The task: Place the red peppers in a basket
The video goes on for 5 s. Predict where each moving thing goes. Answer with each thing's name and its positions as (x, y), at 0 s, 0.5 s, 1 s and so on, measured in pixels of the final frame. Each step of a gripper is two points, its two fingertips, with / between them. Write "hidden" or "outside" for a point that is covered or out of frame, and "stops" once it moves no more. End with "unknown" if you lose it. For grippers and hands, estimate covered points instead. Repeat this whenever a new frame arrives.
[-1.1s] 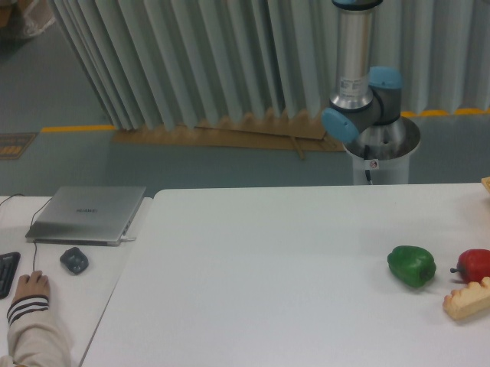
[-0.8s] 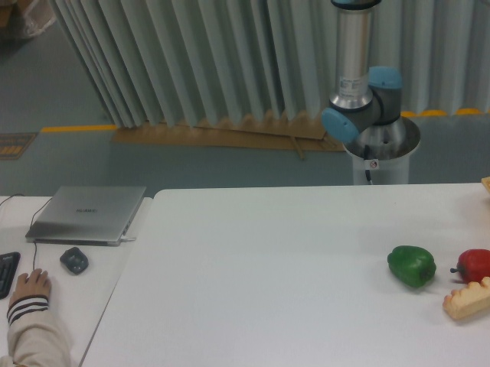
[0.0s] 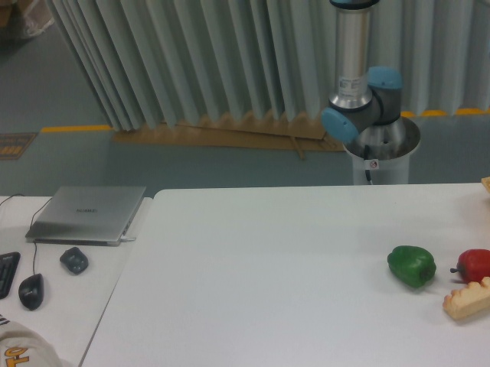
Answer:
red pepper: (475, 265) (475, 265) (475, 265) (475, 265) (475, 265) (475, 265) (475, 265) (476, 264) (480, 254) (488, 236) hidden
gripper: outside outside outside outside/(485, 202) outside/(470, 222) outside/(474, 244) outside/(461, 253) (488, 279)/(458, 258) (488, 265)/(475, 256) outside outside

